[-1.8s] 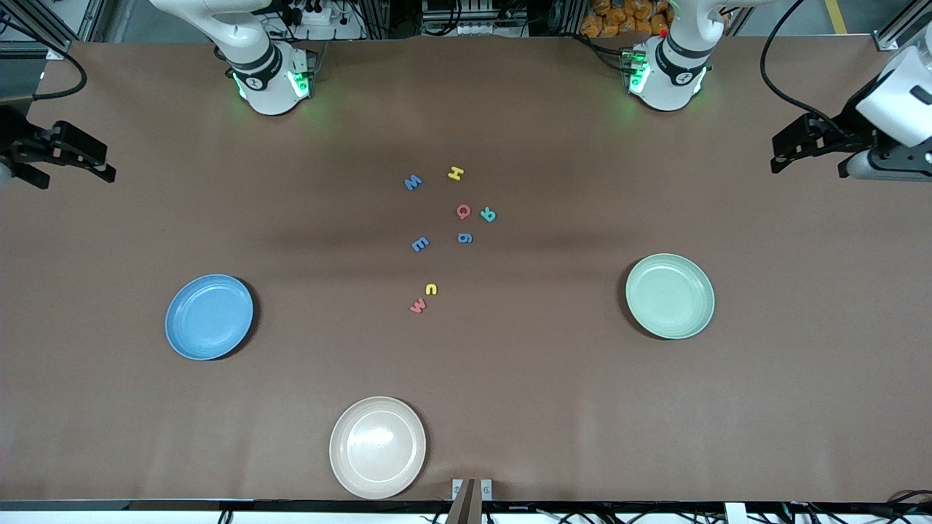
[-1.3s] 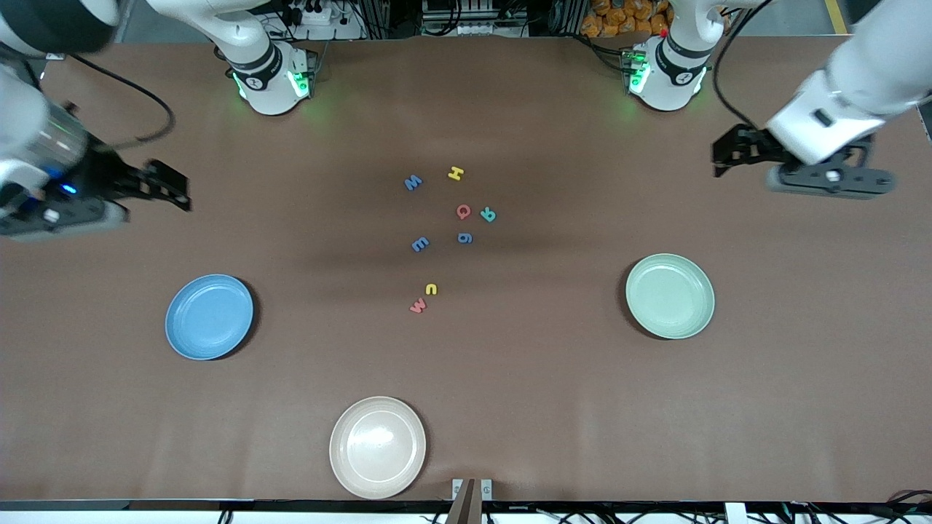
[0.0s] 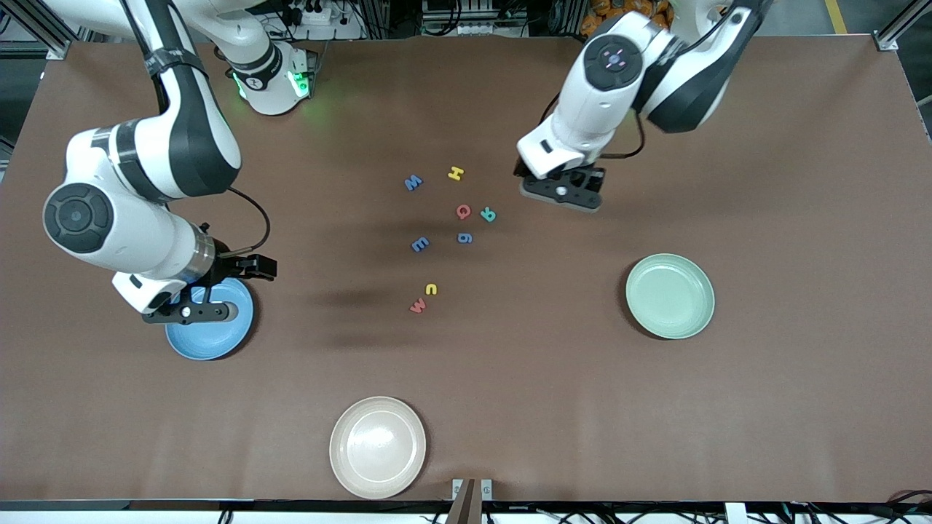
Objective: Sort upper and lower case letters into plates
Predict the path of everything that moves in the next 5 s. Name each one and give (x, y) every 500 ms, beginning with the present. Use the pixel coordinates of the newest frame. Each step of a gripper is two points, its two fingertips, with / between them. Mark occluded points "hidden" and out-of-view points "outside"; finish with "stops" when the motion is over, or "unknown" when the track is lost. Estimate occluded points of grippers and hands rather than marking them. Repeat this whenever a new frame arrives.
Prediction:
robot's left gripper: (527, 186)/(572, 198) (494, 199)/(531, 215) (475, 207)/(511, 220) (474, 210)/(508, 222) (472, 210)/(505, 221) (475, 211)/(506, 221) (480, 213)/(505, 222) (485, 217)/(500, 221) (494, 235)/(509, 238) (555, 279)/(573, 279) (642, 307)/(660, 306)
robot's right gripper: (222, 278)/(270, 275) (226, 280)/(273, 279) (226, 280)/(273, 279) (217, 281)/(265, 281) (214, 282)/(261, 282) (191, 286)/(238, 285) (223, 284)/(269, 286) (303, 289)/(346, 293) (363, 278)/(404, 276) (412, 257)/(449, 244) (435, 245)/(469, 232)

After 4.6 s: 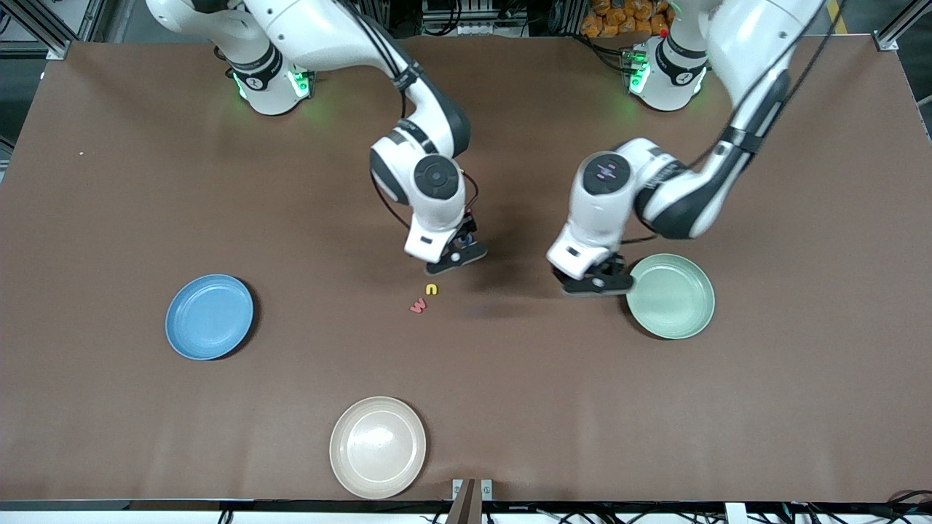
robot's left gripper: (575, 288)/(593, 287) (657, 309)/(675, 309) (662, 311)/(698, 309) (670, 301)/(717, 298) (688, 281)/(739, 278) (723, 245)/(779, 242) (736, 217)/(794, 213) (737, 199)/(797, 196) (742, 181)/(805, 177) (677, 170)/(736, 174) (572, 181)/(626, 189)
robot's right gripper: (424, 251)/(460, 237) (437, 245)/(471, 234) (443, 241)/(479, 238) (445, 236)/(481, 238) (444, 236)/(479, 239) (457, 238)/(472, 239) (457, 242)/(471, 243) (427, 254)/(442, 256) (340, 270)/(356, 270) (238, 288)/(254, 289) (199, 295)/(214, 296)

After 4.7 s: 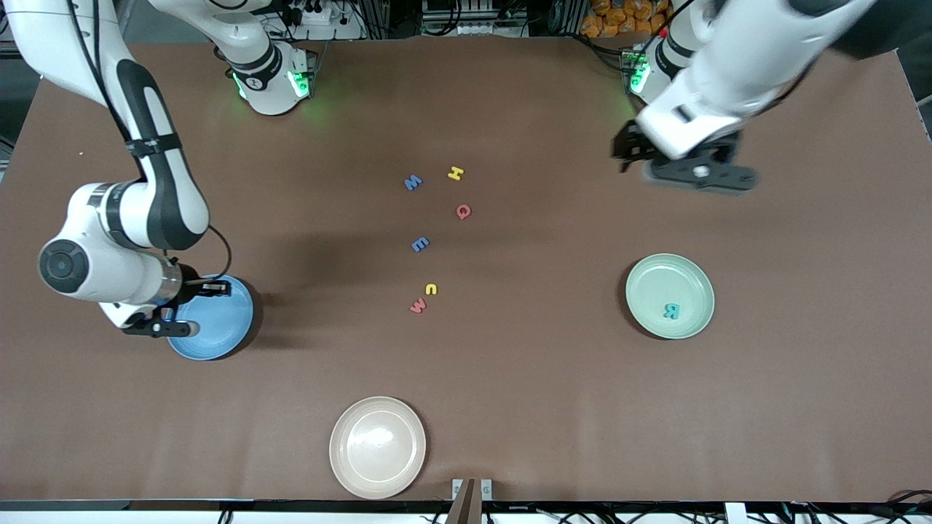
robot's left gripper: (625, 169)/(683, 177) (532, 189)/(583, 196) (472, 205)/(516, 210) (452, 217)/(492, 219) (445, 214)/(482, 213) (444, 215)/(479, 213) (448, 212)/(481, 211) (450, 212)/(478, 212) (456, 213)/(470, 213) (458, 226)/(473, 226) (511, 254)/(526, 250)
robot's right gripper: (213, 291)/(228, 291) (199, 299)/(214, 301) (182, 304)/(219, 308) (200, 309)/(237, 311) (241, 311)/(277, 314) (276, 311)/(311, 323) (324, 306)/(355, 326) (338, 307)/(367, 330) (338, 308)/(367, 330) (362, 303)/(391, 325) (392, 293)/(426, 308)

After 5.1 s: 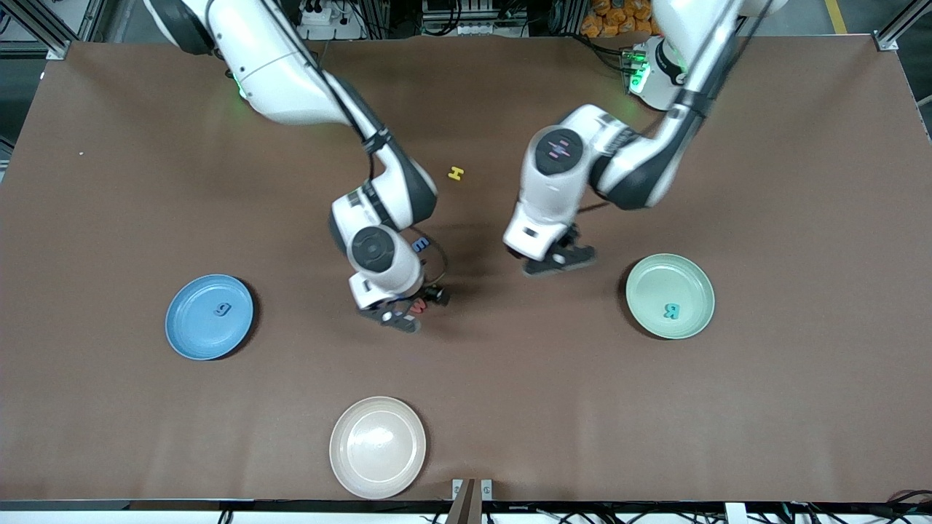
yellow letter u: hidden hidden (431, 290) (431, 290) (431, 290) (431, 290) hidden hidden hidden hidden (224, 330)
robot's left gripper: (528, 259)/(544, 255) (615, 291)/(631, 287) (654, 294)/(670, 291) (663, 298)/(679, 297) (662, 301)/(678, 300) (654, 301)/(680, 300) (645, 288)/(689, 287) (650, 271)/(698, 271) (673, 250)/(727, 248) (701, 234)/(757, 232) (693, 214)/(750, 213)
robot's right gripper: (401, 287)/(437, 299) (425, 265)/(463, 269) (417, 281)/(455, 280) (423, 280)/(460, 277) (414, 288)/(451, 284) (415, 288)/(450, 285) (427, 291)/(438, 291) (410, 302)/(421, 301) (338, 319)/(349, 318) (261, 326)/(272, 324) (206, 328)/(220, 325)

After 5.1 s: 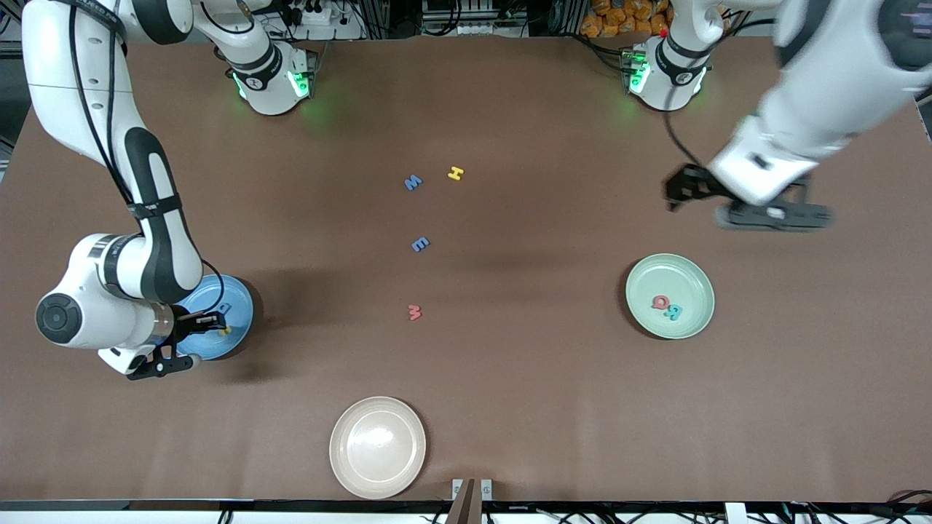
robot's left gripper: (669, 206)/(725, 209) (541, 171)/(592, 178) (481, 166)/(526, 173) (456, 171)/(497, 176) (446, 178)/(485, 179) (443, 175)/(481, 175) (434, 174)/(471, 172) (436, 178)/(469, 178) (442, 167)/(471, 169) stops
robot's right gripper: (204, 329)/(223, 325) (217, 335)/(256, 326) (288, 336)/(326, 324) (358, 316)/(397, 308) (381, 309)/(418, 304) (359, 321)/(398, 317) (345, 327)/(383, 322) (330, 331)/(368, 325) (331, 331)/(369, 325) (331, 331)/(369, 325) (313, 336)/(352, 332)

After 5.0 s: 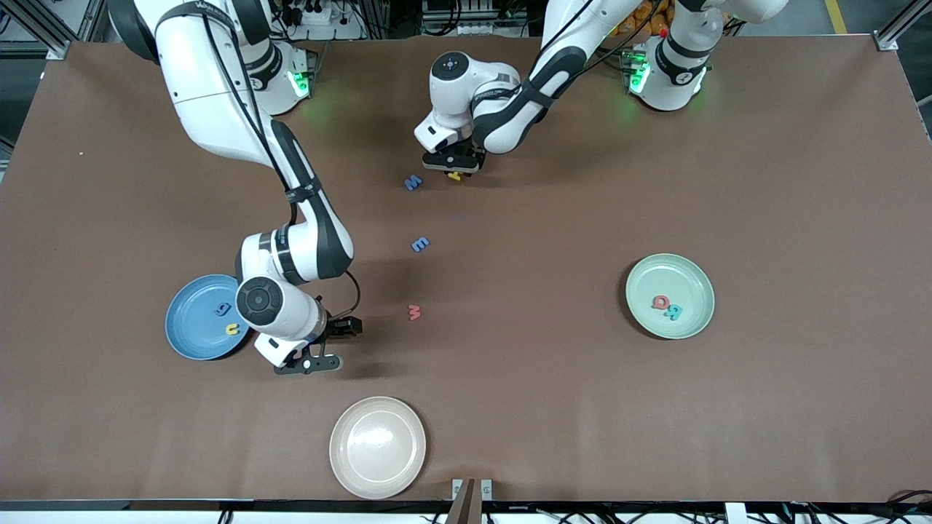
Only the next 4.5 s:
red letter w: (414, 311) (414, 311) (414, 311) hidden hidden hidden hidden hidden hidden (210, 338)
yellow letter H: (456, 173) (462, 191) (500, 227) hidden hidden hidden hidden (676, 294) stops
robot's left gripper: (445, 170)/(468, 172) (453, 184)/(466, 185) (486, 228)/(500, 226) (578, 273)/(594, 270) (664, 291)/(681, 290) (678, 292)/(696, 290) (665, 292)/(704, 289) (599, 273)/(643, 277) (510, 226)/(546, 244) (446, 191)/(474, 216)
robot's right gripper: (314, 336)/(352, 332) (325, 331)/(364, 329) (365, 317)/(403, 312) (397, 310)/(434, 302) (398, 311)/(435, 303) (408, 314)/(423, 311) (384, 326)/(396, 324) (258, 345)/(269, 342) (199, 335)/(211, 331) (187, 337)/(223, 326)

